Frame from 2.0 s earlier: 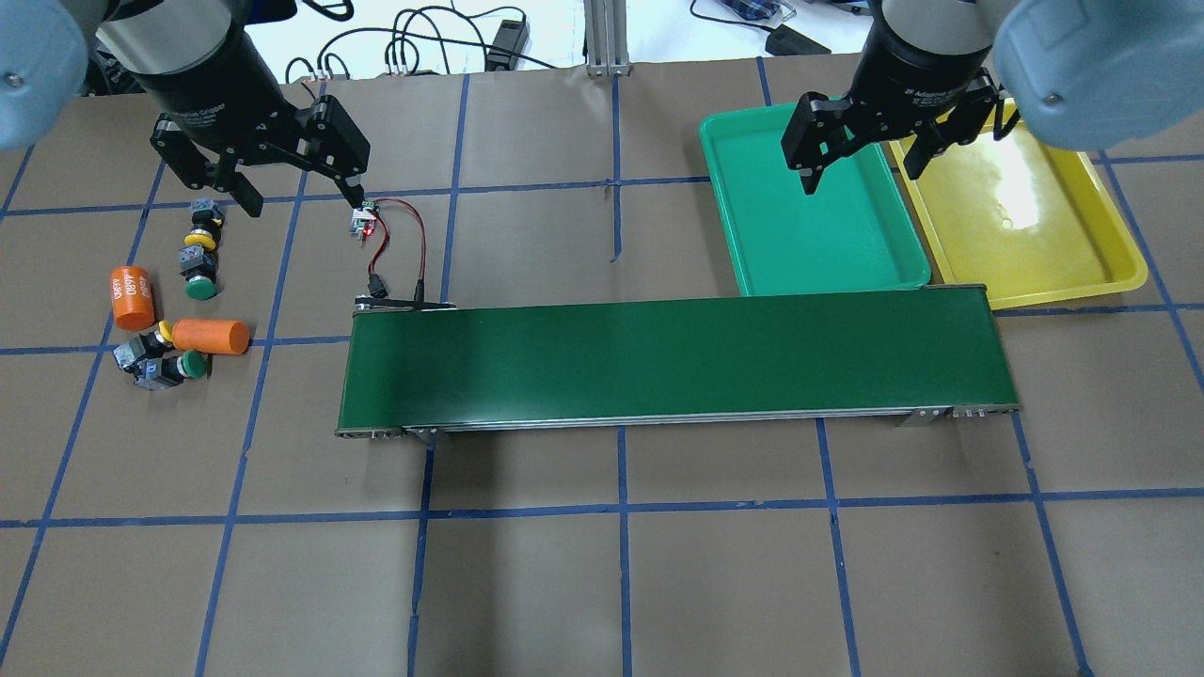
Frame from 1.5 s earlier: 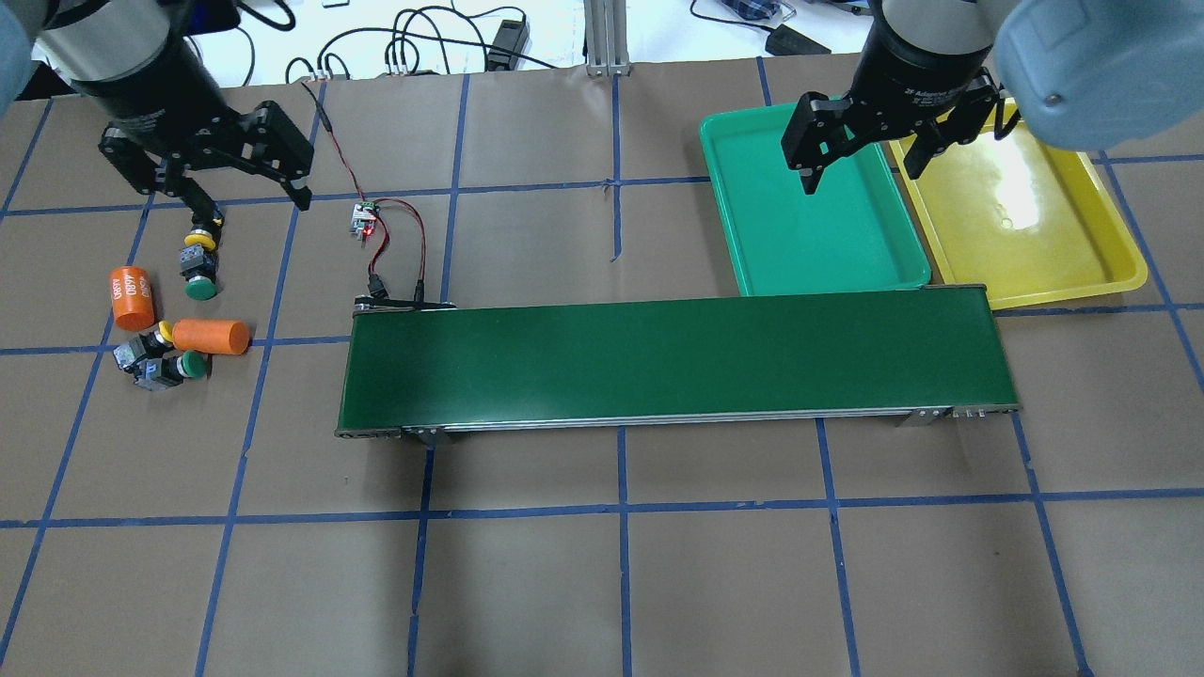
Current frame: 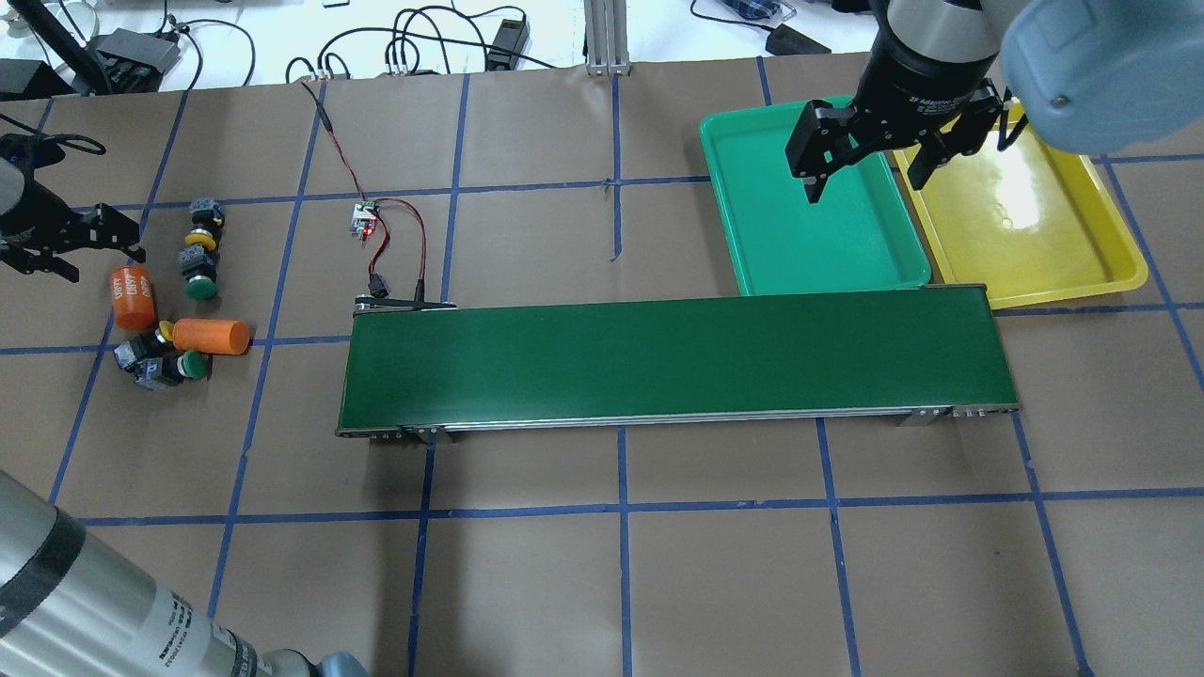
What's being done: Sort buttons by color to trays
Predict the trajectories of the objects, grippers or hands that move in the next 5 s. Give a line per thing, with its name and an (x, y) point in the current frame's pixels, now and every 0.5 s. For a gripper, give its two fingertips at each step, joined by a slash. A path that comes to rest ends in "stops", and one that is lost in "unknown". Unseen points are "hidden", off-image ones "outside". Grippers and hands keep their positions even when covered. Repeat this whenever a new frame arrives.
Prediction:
orange cylinder labeled 4680: (132, 297) (132, 298) (132, 301) (148, 301) (203, 294) (257, 287) (359, 301) (406, 325) (414, 358) (424, 365) (438, 364)
robot's left gripper: (89, 268)/(149, 250) (111, 285)/(163, 269) (129, 294)/(168, 281) (130, 292)/(161, 282) (128, 266)/(161, 252) (224, 284)/(255, 262) (359, 309)/(384, 283) (396, 346)/(419, 319) (385, 371)/(423, 327) (317, 343)/(373, 296) (189, 323)/(259, 296)

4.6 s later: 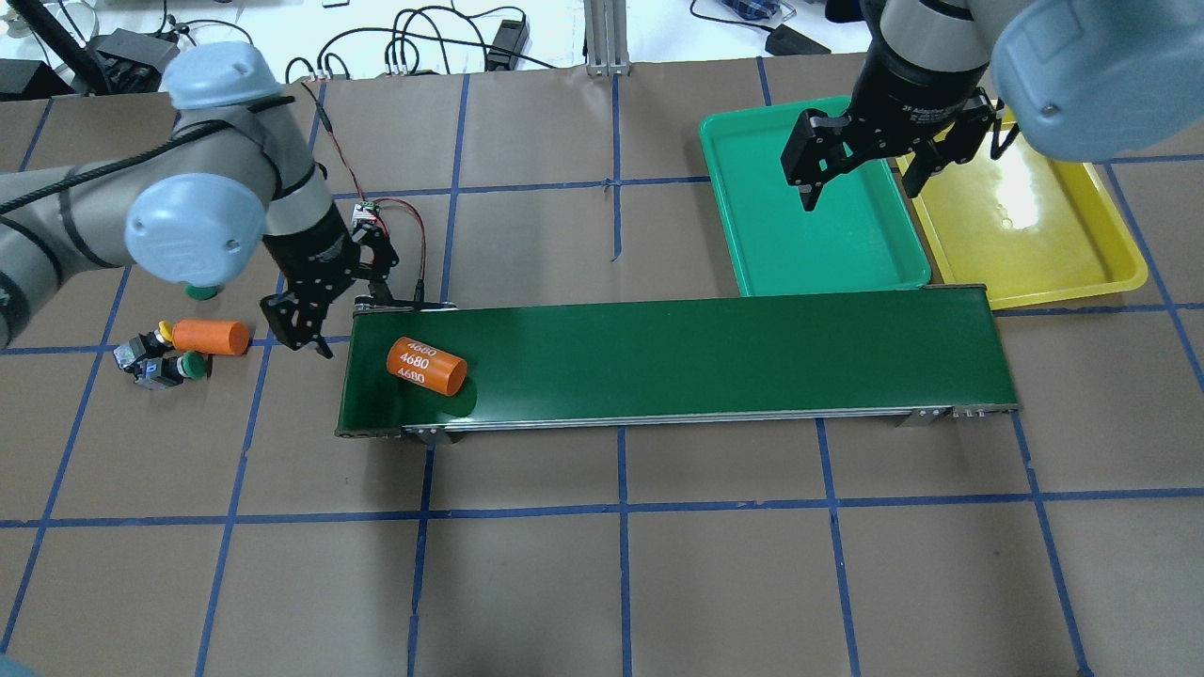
orange cylinder labeled 4680: (427, 365) (442, 364) (457, 363) (479, 361) (497, 361) (513, 360) (528, 360) (542, 359) (556, 359) (572, 359) (587, 358)
plain orange cylinder: (211, 337) (211, 337) (211, 337) (211, 337) (211, 337) (211, 337) (211, 337) (212, 335) (222, 324) (276, 323) (340, 324)
robot's left gripper: (270, 336)/(334, 294) (180, 317)/(248, 289) (171, 317)/(232, 283) (142, 342)/(195, 296) (174, 330)/(208, 277) (212, 345)/(241, 291) (211, 361)/(240, 308) (219, 355)/(241, 315) (236, 336)/(248, 307) (248, 327)/(260, 297) (344, 325)/(353, 292)

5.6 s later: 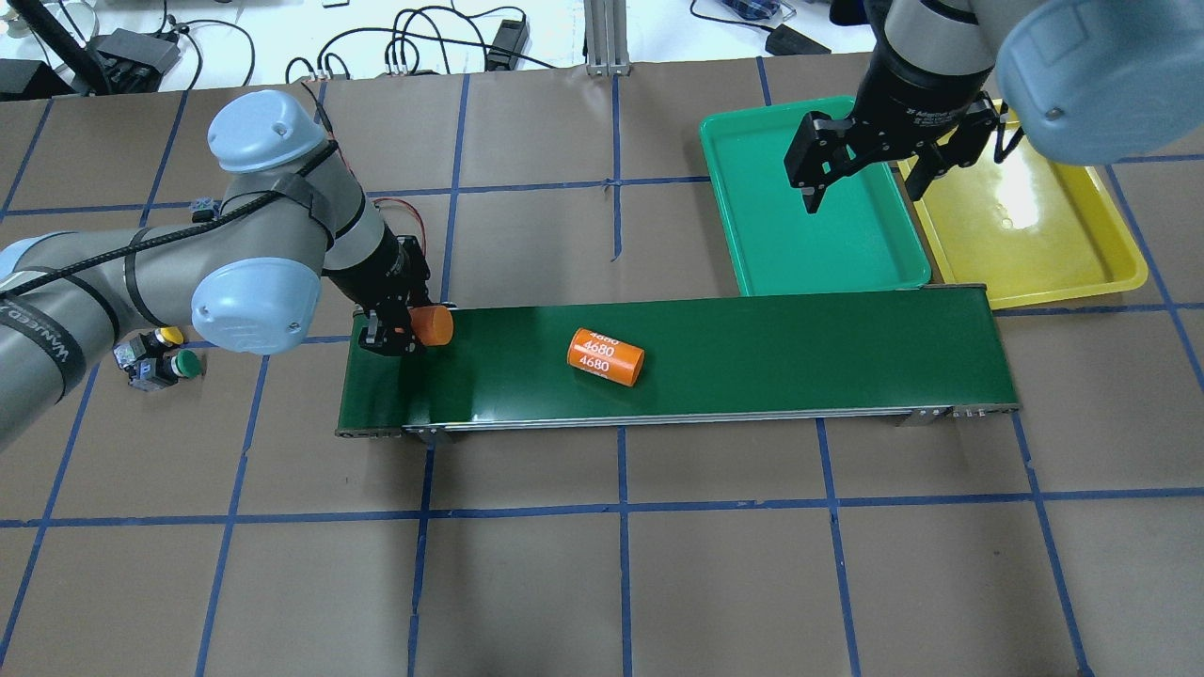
orange cylinder labeled 4680: (606, 357) (625, 357) (641, 355) (658, 355) (669, 355) (689, 355) (709, 354) (727, 352) (739, 352) (760, 352) (770, 350)
plain orange cylinder: (416, 325) (435, 343) (449, 357) (465, 355) (475, 354) (494, 354) (514, 354) (531, 354) (542, 354) (564, 354) (573, 352)
robot's left gripper: (426, 345)/(435, 312) (429, 353)/(441, 314) (412, 343)/(433, 281) (298, 319)/(336, 259) (213, 314)/(259, 260) (161, 290)/(217, 251) (147, 263)/(207, 243) (171, 267)/(228, 251) (201, 270)/(235, 258) (209, 274)/(232, 264) (219, 282)/(242, 264)

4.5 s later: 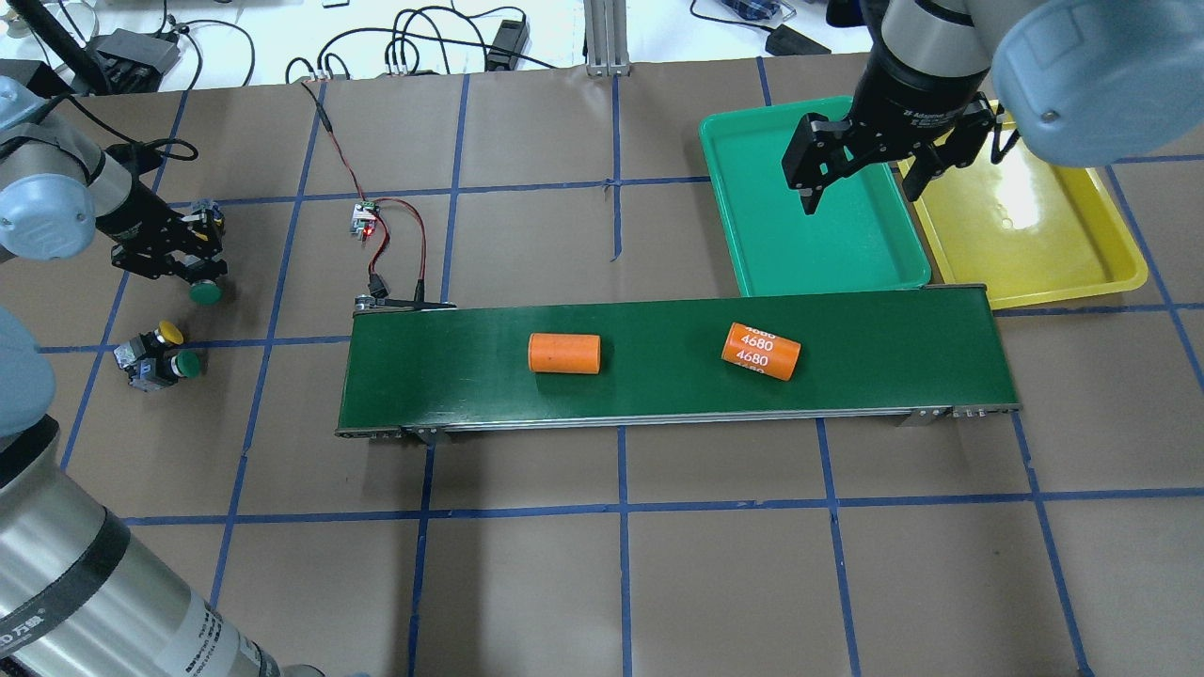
orange cylinder labeled 4680: (760, 352) (770, 350) (791, 350) (812, 350) (829, 350) (844, 349) (859, 348) (876, 348) (894, 348) (910, 348) (923, 346)
plain orange cylinder: (564, 354) (573, 352) (594, 352) (614, 351) (631, 350) (646, 350) (662, 350) (678, 349) (695, 348) (711, 346) (723, 346)
green push button: (198, 275) (199, 271) (266, 288) (337, 311) (391, 343) (409, 348) (428, 352) (444, 353) (460, 352) (477, 352) (488, 352)
robot's left gripper: (209, 274)/(232, 264) (219, 282)/(242, 264) (258, 307)/(278, 284) (336, 329)/(350, 304) (388, 360)/(398, 334) (374, 363)/(394, 311) (276, 363)/(317, 304) (152, 306)/(208, 259) (125, 238)/(186, 214) (164, 226)/(222, 212) (183, 221)/(239, 209)
robot's right gripper: (811, 205)/(905, 194) (812, 205)/(906, 194) (813, 203)/(907, 192) (814, 203)/(908, 192) (814, 203)/(908, 193) (816, 203)/(910, 192) (818, 195)/(913, 183) (818, 195)/(913, 184) (822, 199)/(917, 189) (835, 193)/(931, 185) (855, 191)/(956, 179)

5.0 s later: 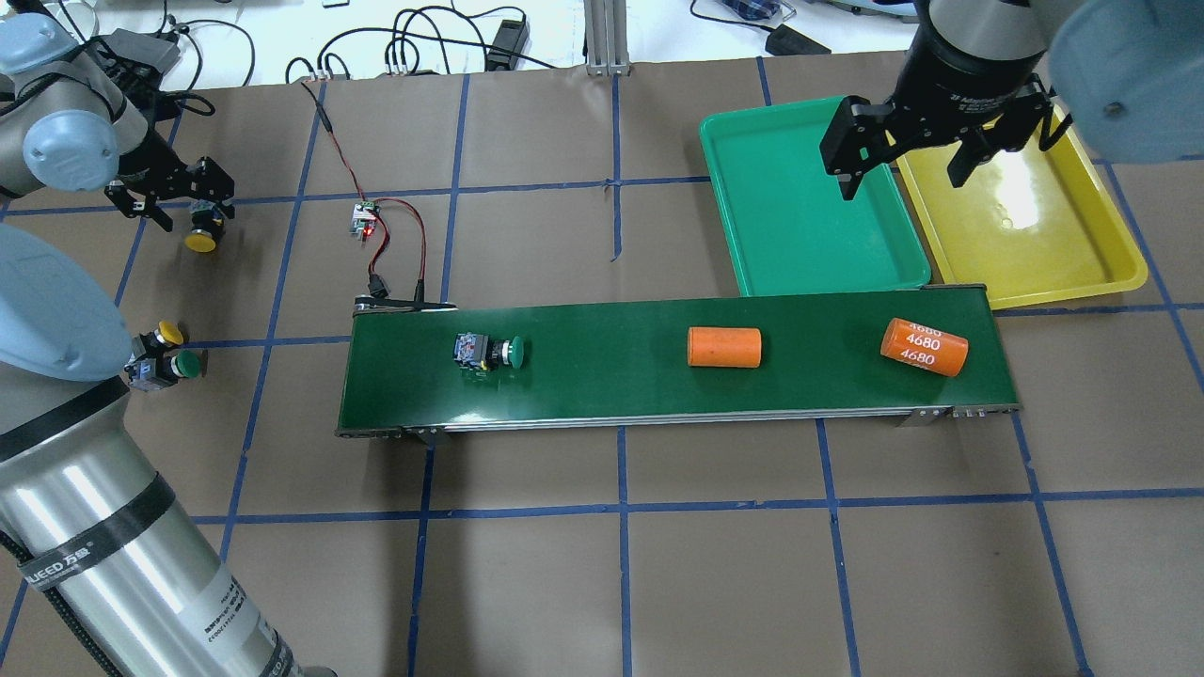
orange cylinder labeled 4680: (924, 346) (944, 346) (962, 346) (980, 346) (997, 346) (1032, 370) (1069, 396) (1099, 420) (1102, 433) stops
plain orange cylinder: (724, 346) (745, 346) (762, 345) (779, 345) (796, 344) (813, 343) (831, 342) (848, 340) (868, 340) (887, 340) (905, 340)
green push button: (489, 352) (508, 352) (525, 351) (541, 350) (557, 350) (574, 349) (590, 348) (607, 348) (624, 347) (640, 346) (656, 345)
yellow push button: (203, 226) (203, 224) (225, 232) (250, 242) (274, 251) (315, 287) (358, 326) (396, 358) (413, 362) (430, 365) (445, 365)
robot's left gripper: (184, 222)/(240, 210) (210, 227)/(238, 221) (210, 219)/(234, 210) (224, 223)/(246, 205) (277, 266)/(298, 245) (354, 302)/(370, 279) (397, 351)/(410, 327) (390, 372)/(406, 339) (335, 349)/(371, 293) (218, 328)/(268, 275) (158, 351)/(207, 299)
robot's right gripper: (859, 191)/(961, 179) (871, 180)/(974, 165) (861, 200)/(959, 191) (858, 205)/(957, 200) (859, 209)/(958, 202) (835, 223)/(930, 218) (819, 260)/(910, 251) (821, 305)/(905, 285) (818, 353)/(887, 319) (825, 376)/(872, 326) (836, 376)/(859, 321)

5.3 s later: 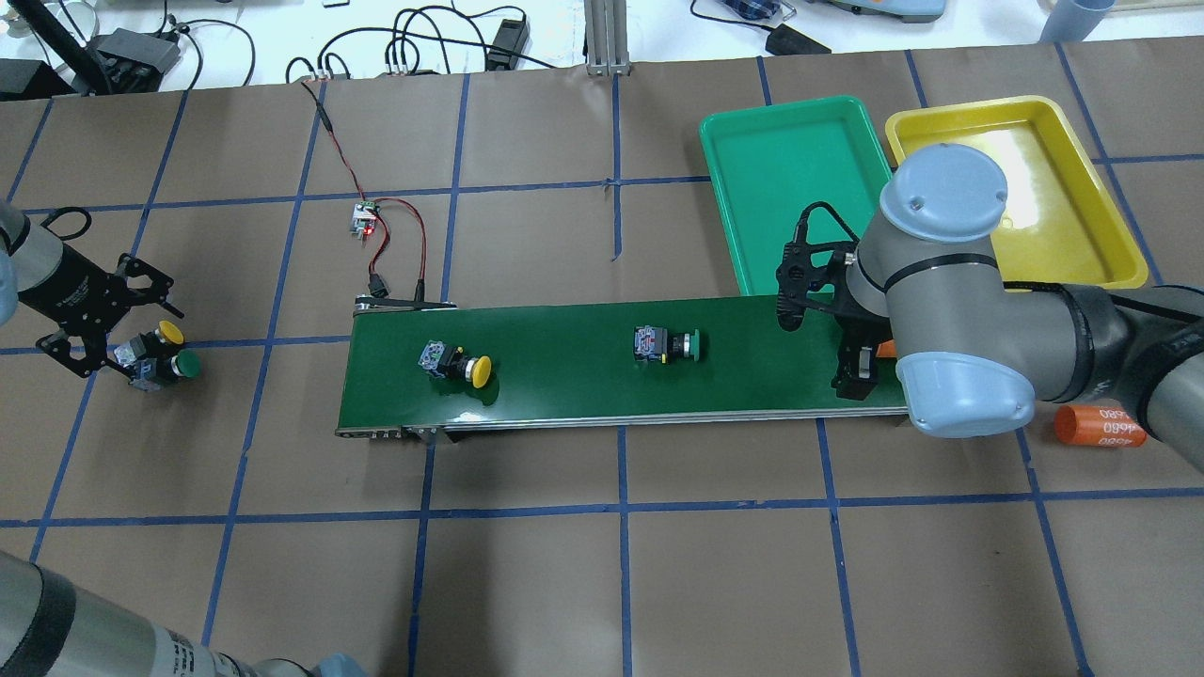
orange cylinder labeled 4680: (1101, 425) (1099, 423) (1099, 425) (1099, 425) (1099, 425) (1099, 425) (1102, 430) (1114, 450) (1127, 470) (1132, 480) (1132, 480)
plain orange cylinder: (916, 338) hidden hidden hidden hidden hidden hidden hidden (1093, 350) stops
green push button: (666, 344) (683, 344) (696, 344) (716, 343) (734, 342) (749, 341) (766, 326) (787, 275) (809, 223) (806, 215) (794, 231)
yellow push button: (455, 365) (471, 363) (485, 363) (504, 362) (521, 361) (538, 361) (553, 361) (566, 360) (579, 360) (597, 359) (609, 359)
green push button: (166, 370) (166, 370) (157, 373) (160, 383) (161, 384) (160, 383) (181, 375) (257, 351) (334, 327) (412, 334) (455, 352)
robot's left gripper: (142, 362)/(188, 311) (152, 372)/(194, 321) (148, 386)/(192, 339) (144, 391)/(191, 343) (136, 403)/(188, 355) (141, 409)/(187, 370) (166, 375)/(184, 357) (226, 346)/(240, 326) (352, 326)/(362, 305) (434, 333)/(439, 313) (434, 332)/(444, 286)
robot's right gripper: (840, 379)/(848, 320) (838, 388)/(834, 320) (824, 389)/(820, 322) (819, 388)/(815, 322) (788, 377)/(786, 312) (765, 374)/(764, 310) (766, 364)/(766, 320) (778, 299)/(779, 268) (820, 221)/(821, 191) (819, 236)/(816, 190) (853, 248)/(848, 184)

